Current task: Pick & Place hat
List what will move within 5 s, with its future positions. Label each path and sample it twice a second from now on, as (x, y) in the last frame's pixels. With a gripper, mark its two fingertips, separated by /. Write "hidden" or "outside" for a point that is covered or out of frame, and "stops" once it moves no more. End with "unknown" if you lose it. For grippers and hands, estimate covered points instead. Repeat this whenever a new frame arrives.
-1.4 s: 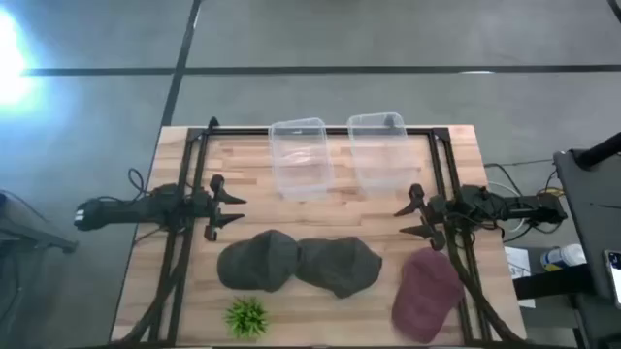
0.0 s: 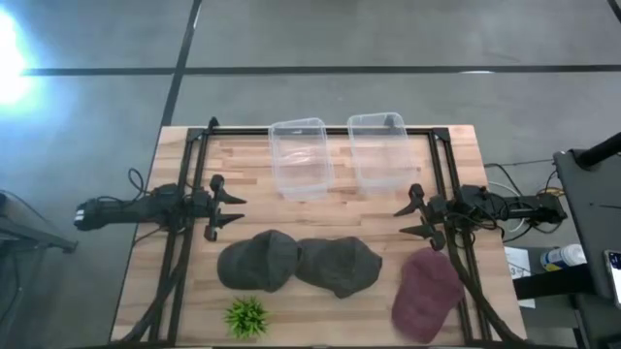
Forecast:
maroon cap: (427, 294) (427, 294) (427, 294) (427, 294) (427, 294) (427, 294) (427, 294) (427, 294) (426, 288) (423, 278) (423, 271)
robot's right gripper: (400, 230)/(394, 217) (396, 220)/(394, 206) (410, 188)/(402, 186) (376, 222)/(374, 219) (377, 294)/(386, 286) (402, 339)/(413, 328) outside outside (413, 334)/(424, 327) (400, 311)/(412, 304) (399, 282)/(413, 277)

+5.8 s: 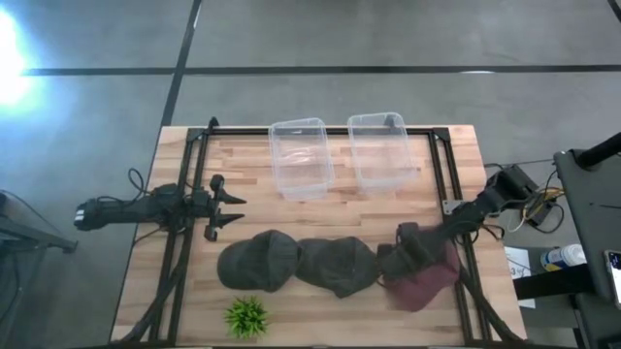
maroon cap: (423, 268) (404, 228) (386, 188) (375, 159) (370, 139) (377, 145) (384, 150) (389, 155) stops
clear plastic bin: (381, 152) (381, 152) (381, 152) (381, 154) (381, 156) (387, 159) (393, 162) (398, 164) stops
robot's right gripper: (399, 257)/(413, 256) (401, 251)/(401, 251) (368, 202)/(368, 202) (385, 125)/(385, 125) (364, 131)/(364, 131) (380, 156)/(380, 156) (380, 150)/(388, 147) (362, 228)/(365, 219) (349, 278)/(349, 267) (334, 302)/(332, 290) (326, 296)/(328, 274)

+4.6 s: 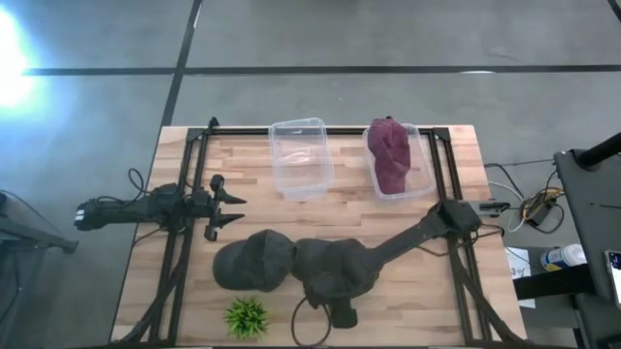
dark grey cap: (335, 268) (335, 268) (327, 248) (320, 227) (312, 207) (297, 157) (296, 151) (298, 156) (300, 162) stops
dark grey cap: (254, 261) (254, 261) (256, 256) (257, 250) (259, 245) stops
robot's left gripper: (245, 203)/(243, 214) (245, 203)/(243, 215) (245, 203)/(244, 215) (245, 203)/(244, 215) (245, 203)/(244, 215) (245, 203)/(244, 215) (245, 203)/(244, 215) (245, 203)/(244, 215) (245, 203)/(244, 215) (245, 203)/(244, 215) (237, 194)/(230, 194)
robot's right gripper: (333, 305)/(331, 291) (327, 297)/(328, 274) (334, 296)/(337, 276) (339, 286)/(339, 286) (312, 201)/(312, 201) (293, 132)/(293, 132) (295, 153)/(295, 153) (297, 157)/(300, 155) (296, 164)/(301, 155) (300, 233)/(301, 220) (315, 251)/(317, 239)

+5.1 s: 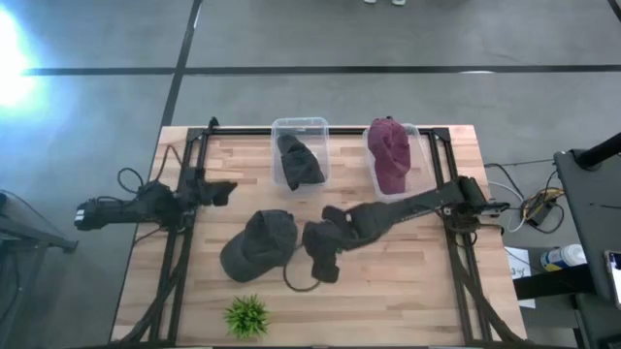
dark grey cap: (259, 245) (259, 245) (259, 245) (259, 245) (259, 245) (263, 239) (277, 214) (289, 166) (295, 136) (295, 142) (292, 148)
robot's left gripper: (236, 184)/(229, 182) (231, 185)/(223, 186) (255, 234)/(253, 244) (262, 248)/(259, 260) (271, 251)/(268, 263) (271, 256)/(271, 259) (281, 234)/(282, 234) (270, 134)/(270, 134) (293, 116)/(293, 116) (294, 123)/(294, 123) (294, 134)/(294, 134)
robot's right gripper: (314, 255)/(316, 243) (336, 239)/(342, 228) (352, 233)/(357, 223) (359, 229)/(365, 218) (359, 228)/(364, 217) (359, 228)/(364, 217) (358, 225)/(364, 214) (357, 219)/(363, 209) (355, 216)/(363, 206) stops

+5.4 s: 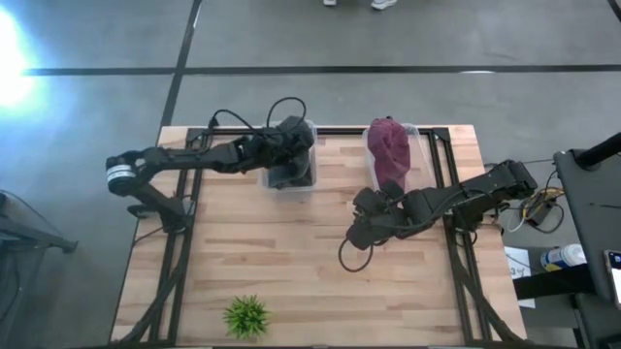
robot's left gripper: (297, 145)/(297, 145) (288, 147)/(291, 149) (273, 157)/(273, 162) (248, 189)/(245, 194) (235, 211)/(228, 218) (244, 206)/(239, 213) (246, 205)/(243, 211) (249, 208)/(246, 214) (241, 203)/(238, 209) stops
robot's right gripper: (354, 214)/(362, 204) (354, 214)/(362, 204) (356, 211)/(363, 201) (395, 193)/(402, 186) (384, 215)/(382, 205) (382, 210)/(382, 201) (389, 193)/(389, 183) (395, 183)/(396, 173) (395, 196)/(394, 185) (393, 182)/(395, 173) (387, 190)/(390, 182)

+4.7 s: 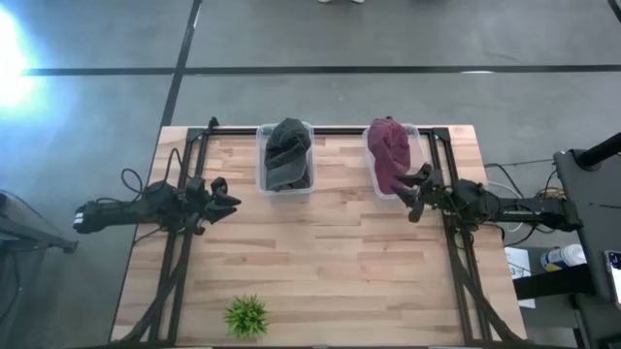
maroon cap: (389, 155) (389, 155) (389, 155) (389, 155) (389, 155) (378, 168) (378, 169) (380, 171) (380, 171) (378, 167) (375, 158)
clear plastic bin: (398, 164) (398, 164) (398, 164) (398, 164) (398, 164) (387, 174) (387, 175) (389, 177) (389, 177) (387, 174) (383, 164)
robot's right gripper: (390, 184)/(393, 176) (387, 190)/(390, 182) (387, 190)/(390, 182) (387, 189)/(390, 182) (387, 189)/(390, 182) (394, 207)/(392, 196) (401, 223)/(396, 212) (403, 240)/(396, 229) (434, 227)/(427, 213) (406, 247)/(398, 237) (398, 218)/(394, 207)

